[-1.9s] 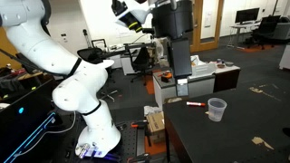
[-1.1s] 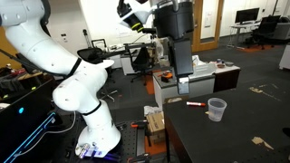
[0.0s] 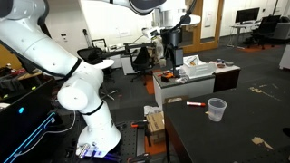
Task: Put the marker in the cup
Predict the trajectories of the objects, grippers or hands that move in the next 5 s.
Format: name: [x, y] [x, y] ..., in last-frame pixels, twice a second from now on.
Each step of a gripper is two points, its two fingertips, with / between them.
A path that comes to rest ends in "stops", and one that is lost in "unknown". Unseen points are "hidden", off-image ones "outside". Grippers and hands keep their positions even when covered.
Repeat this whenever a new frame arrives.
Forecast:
gripper: [177, 75]/[169, 68] [172, 75]/[165, 69] [171, 75]/[164, 68] [167, 74]/[163, 63] [169, 77]/[168, 67] [167, 80]/[167, 72] [167, 81]/[168, 73] [169, 82]/[169, 74] [173, 87]/[173, 79] [177, 91]/[179, 84] [178, 96]/[180, 88]

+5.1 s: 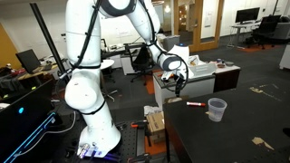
gripper: [178, 96]/[180, 89] [182, 98]/[183, 91] [187, 98]/[188, 90] [188, 99]/[189, 92] [188, 101]/[189, 94] [188, 101]/[190, 94] [189, 102]/[190, 95] [191, 104]/[192, 97] [193, 106]/[193, 99] [194, 108]/[194, 101] [195, 106]/[195, 104]

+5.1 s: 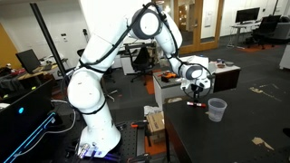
red and white marker: [196, 104] [197, 103] [196, 99] [198, 95] [200, 92] [203, 89] [209, 86] [215, 86] [219, 88] [223, 91] [227, 93]
gripper: [195, 106]/[195, 104] [196, 105]/[196, 104] [195, 100]/[195, 99] [195, 97]/[195, 96] [197, 93]/[197, 92] [202, 90]/[202, 89] [208, 88]/[208, 87] [214, 87]/[215, 87] [219, 91]/[220, 90] [222, 93]/[224, 93] [225, 95]/[227, 95]

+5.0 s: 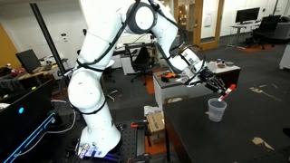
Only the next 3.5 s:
red and white marker: [227, 93] [227, 97] [214, 106] [210, 109] stops
gripper: [225, 95]/[227, 95] [226, 100]/[227, 99] [223, 101]/[229, 99] [220, 99]/[228, 95] [217, 93]/[225, 89] [211, 91]/[216, 86] [202, 95]/[203, 88] [191, 97]/[191, 90]

